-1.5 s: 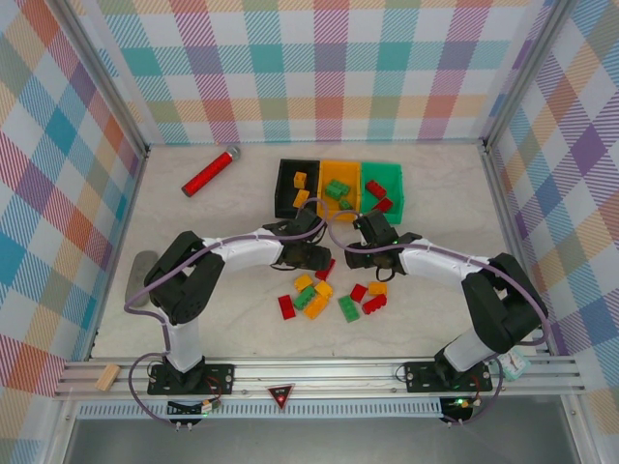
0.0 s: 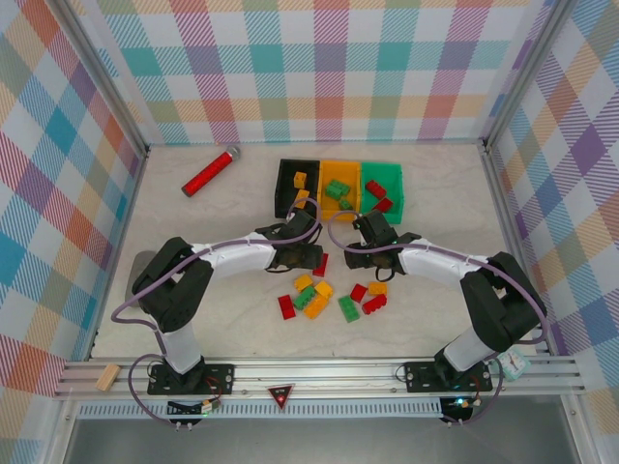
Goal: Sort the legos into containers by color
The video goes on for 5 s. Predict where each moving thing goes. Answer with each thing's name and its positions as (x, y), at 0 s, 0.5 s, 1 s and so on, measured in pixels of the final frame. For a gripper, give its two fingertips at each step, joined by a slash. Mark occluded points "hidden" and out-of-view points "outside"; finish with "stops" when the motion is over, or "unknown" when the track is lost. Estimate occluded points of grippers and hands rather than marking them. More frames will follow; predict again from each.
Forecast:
robot's left gripper: (297, 257)/(316, 259) (293, 256)/(312, 258) (298, 257)/(310, 258) (306, 242)/(317, 243) (333, 195)/(345, 195) (320, 199)/(341, 198) (292, 224)/(313, 224) (280, 237)/(301, 237) (274, 249)/(295, 248) stops
robot's right gripper: (351, 256)/(368, 253) (351, 256)/(368, 253) (351, 256)/(368, 253) (353, 256)/(371, 253) (366, 250)/(384, 248) (362, 251)/(381, 249) (343, 275)/(359, 271) (343, 310)/(360, 305) (337, 307)/(355, 302) (340, 311)/(355, 305) (340, 306)/(350, 302)

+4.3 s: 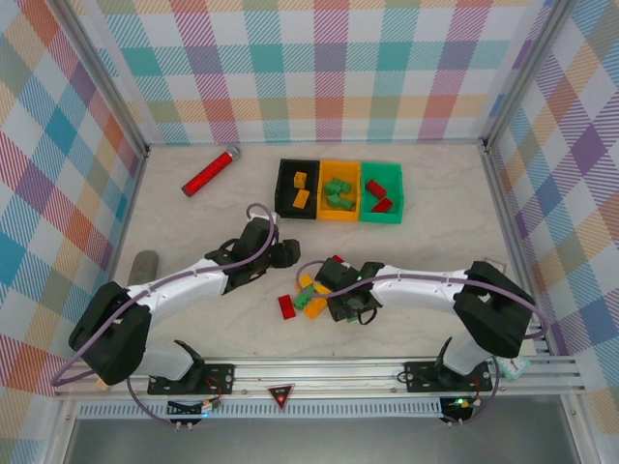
long green lego brick: (348, 308) (348, 308) hidden hidden hidden (329, 199) stops
long green lego brick: (304, 298) (304, 298) (304, 298) (304, 298) (304, 298) (304, 298) (304, 298) hidden hidden hidden (317, 256)
robot's left gripper: (273, 248)/(294, 248) (273, 247)/(294, 246) (271, 249)/(292, 248) (275, 261)/(295, 261) (284, 281)/(303, 286) (289, 294)/(308, 301) (290, 295)/(307, 304) (297, 296)/(309, 302) (303, 297)/(309, 300) (304, 284)/(309, 287) (327, 250)/(332, 253)
robot's right gripper: (338, 311)/(355, 304) (342, 309)/(353, 305) (330, 281)/(340, 278) (334, 217)/(344, 216) (328, 186)/(344, 184) (337, 213)/(354, 211) (354, 244)/(371, 242) (361, 249)/(378, 247) (362, 247)/(379, 244) stops

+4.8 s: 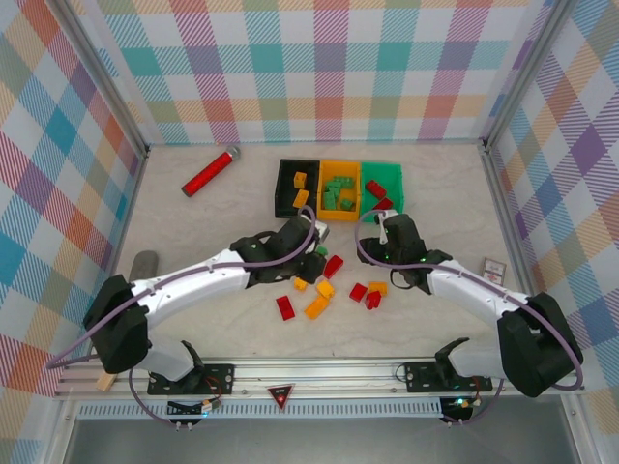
long green lego brick: (317, 256) hidden hidden hidden (345, 186) stops
robot's left gripper: (315, 263)/(320, 265) (336, 226)/(341, 227) (340, 182)/(345, 182) (333, 189)/(352, 188) (302, 214)/(321, 214) (266, 243)/(285, 241) (255, 244)/(274, 242) (256, 243)/(275, 242) (259, 243)/(277, 243) (263, 245)/(280, 244) (264, 245)/(281, 245)
robot's right gripper: (362, 246)/(379, 244) (368, 243)/(386, 242) (372, 242)/(391, 242) (372, 242)/(391, 242) (369, 243)/(388, 242) (363, 267)/(384, 267) (367, 309)/(389, 308) (364, 301)/(385, 300) (361, 297)/(374, 296) (362, 282)/(372, 281) (374, 220)/(385, 221)

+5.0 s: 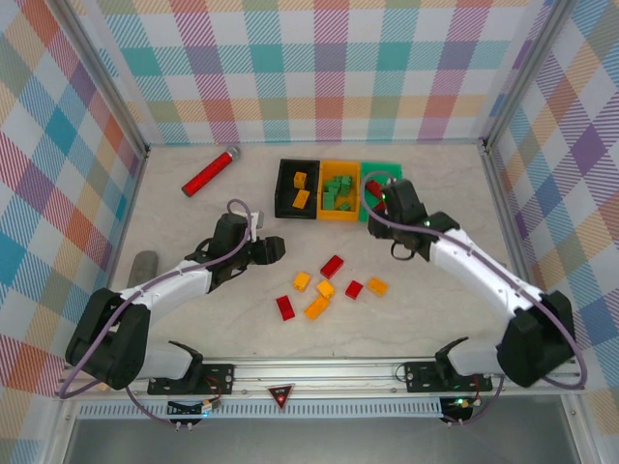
robot's left gripper: (264, 245)/(281, 245) (264, 245)/(282, 245) (264, 245)/(282, 245) (266, 250)/(283, 249) (261, 282)/(280, 281) (261, 301)/(284, 302) (270, 303)/(294, 310) (272, 306)/(296, 312) (280, 305)/(295, 309) (281, 291)/(296, 294) (279, 304)/(296, 308)
robot's right gripper: (374, 221)/(385, 222) (372, 188)/(384, 189) (368, 204)/(386, 205) (374, 239)/(392, 240) stops

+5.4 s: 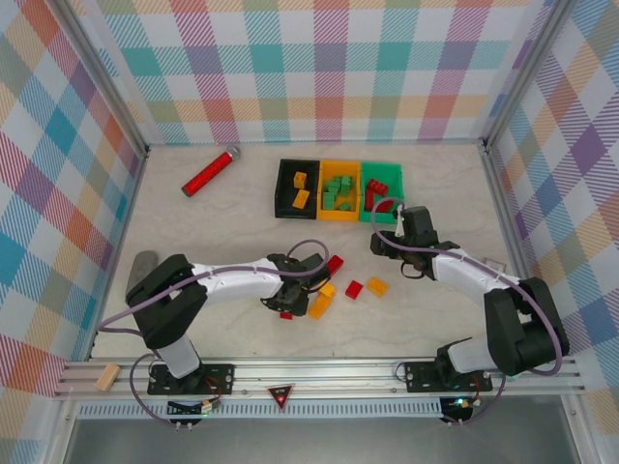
long red lego brick: (332, 266) (332, 266) (332, 266) (332, 266) (332, 266) (332, 266) (332, 266) (329, 261) (325, 256) (323, 253) (317, 252)
long red lego brick: (287, 308) (319, 266) (354, 222) hidden (378, 184) stops
robot's left gripper: (282, 305)/(294, 308) (315, 259)/(326, 262) (359, 209)/(370, 210) (372, 186)/(393, 187) (335, 210)/(357, 212) (290, 248)/(311, 249) (273, 259)/(294, 258) (261, 265)/(283, 265) (257, 267)/(279, 266) stops
robot's right gripper: (374, 242)/(392, 244) (375, 241)/(393, 243) (387, 237)/(405, 240) (388, 237)/(407, 240) (380, 238)/(398, 241) (358, 253)/(375, 252) (329, 275)/(348, 274) (318, 262)/(337, 262) (317, 256)/(337, 254) (317, 257)/(337, 255) (308, 253)/(327, 250)

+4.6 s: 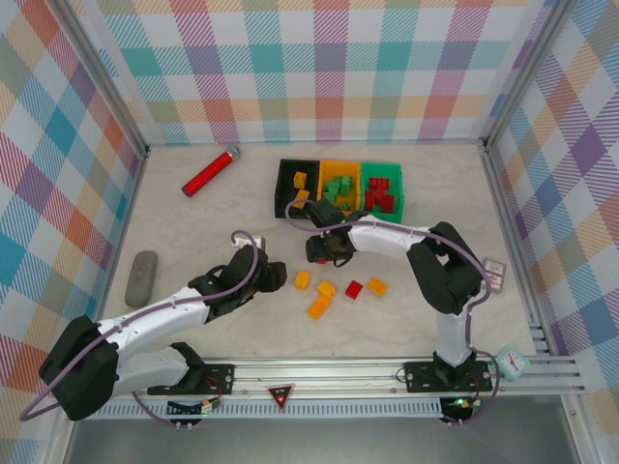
long red lego brick: (322, 252) (315, 251) (321, 255) hidden hidden hidden hidden (379, 201) (379, 201) hidden hidden
robot's left gripper: (258, 269)/(279, 268) (257, 270)/(279, 269) (258, 272)/(279, 271) (262, 274)/(284, 273) (259, 269)/(281, 268) (257, 274)/(279, 273) (269, 270)/(289, 269) (271, 269)/(292, 268) (272, 269)/(292, 268) (270, 269)/(291, 268) (276, 273)/(297, 272)
robot's right gripper: (314, 256)/(333, 253) (308, 253)/(326, 250) (317, 255)/(324, 254) (347, 218)/(355, 218) (365, 193)/(379, 194) (366, 225)/(382, 226) (349, 281)/(366, 278) (349, 303)/(368, 303) (337, 291)/(358, 290) (346, 289)/(356, 288) (344, 257)/(354, 256)

